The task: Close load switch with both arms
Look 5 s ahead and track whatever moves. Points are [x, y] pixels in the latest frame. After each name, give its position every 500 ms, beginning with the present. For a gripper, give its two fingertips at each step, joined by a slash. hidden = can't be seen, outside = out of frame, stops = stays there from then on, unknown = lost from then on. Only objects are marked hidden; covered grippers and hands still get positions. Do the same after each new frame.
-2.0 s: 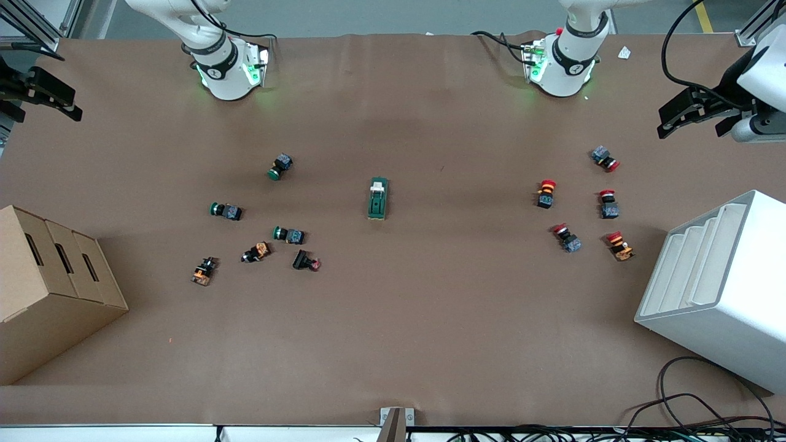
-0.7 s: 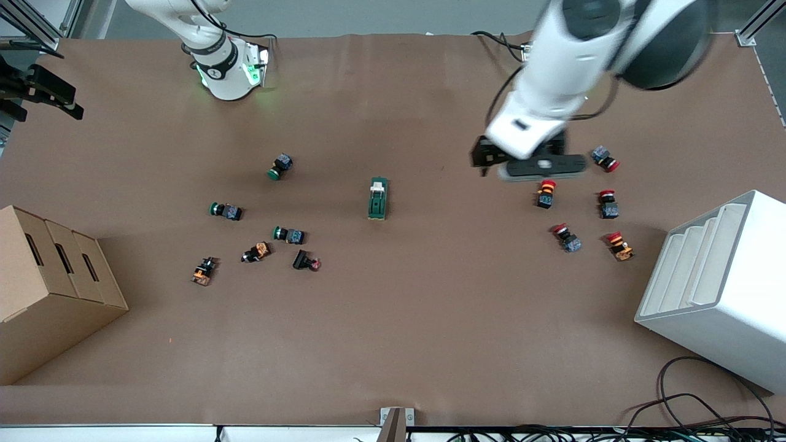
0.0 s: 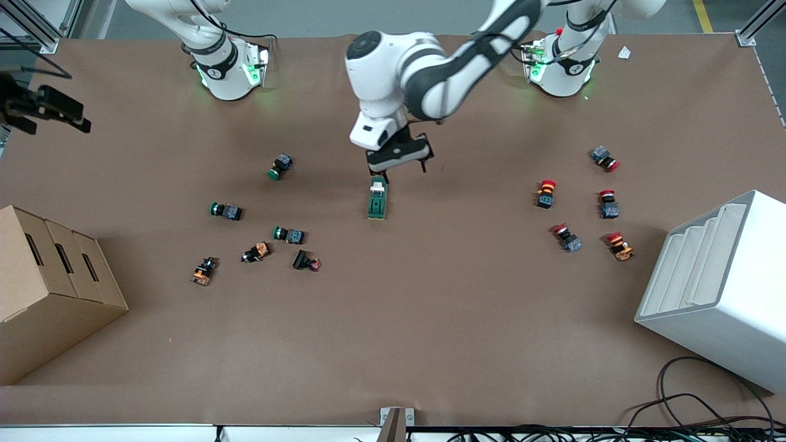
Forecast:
robot's left gripper: [388, 181]/[422, 170] [366, 169]/[396, 158] [364, 165]/[393, 159] [366, 171]/[395, 169] [369, 180]/[398, 181] stops
robot's right gripper: [38, 131]/[88, 129] [60, 167]/[107, 166] [124, 169]/[163, 181] [242, 159]/[274, 183] [318, 164]/[340, 190] [345, 184]/[363, 210] [360, 190]/[379, 213] [365, 185]/[387, 204] [369, 186]/[390, 204] stops

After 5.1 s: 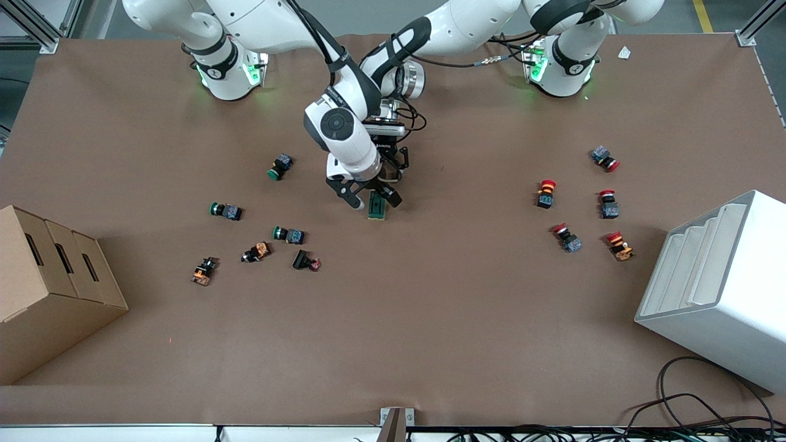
white load switch lever: [377, 192] [376, 201] [376, 205] stops
robot's left gripper: [367, 181]/[396, 183] [367, 181]/[396, 183] [367, 181]/[396, 183] [367, 181]/[396, 183] [367, 181]/[396, 183] [367, 181]/[396, 183] [366, 181]/[395, 183] [356, 179]/[386, 178] [350, 169]/[384, 163] [395, 184]/[433, 169] [510, 214]/[549, 192]
robot's right gripper: [374, 186]/[395, 204] [371, 195]/[391, 215] [374, 199]/[394, 219] [377, 203]/[397, 223] [375, 210]/[395, 231] [360, 219]/[382, 239] [269, 226]/[300, 239] [156, 212]/[196, 215] [95, 200]/[139, 202] [77, 192]/[124, 194] [85, 180]/[131, 181]

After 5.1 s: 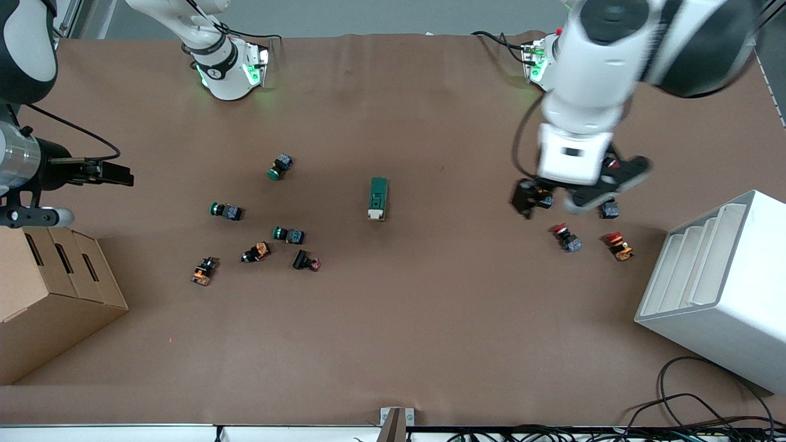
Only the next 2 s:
robot's left gripper: [528, 215]/[569, 193] [615, 208]/[663, 189] [658, 165]/[712, 156] [668, 141]/[720, 137] [660, 131]/[713, 129]
robot's right gripper: [84, 180]/[130, 180] [66, 165]/[114, 167] [54, 139]/[104, 141] [34, 113]/[86, 116] [34, 114]/[86, 118]

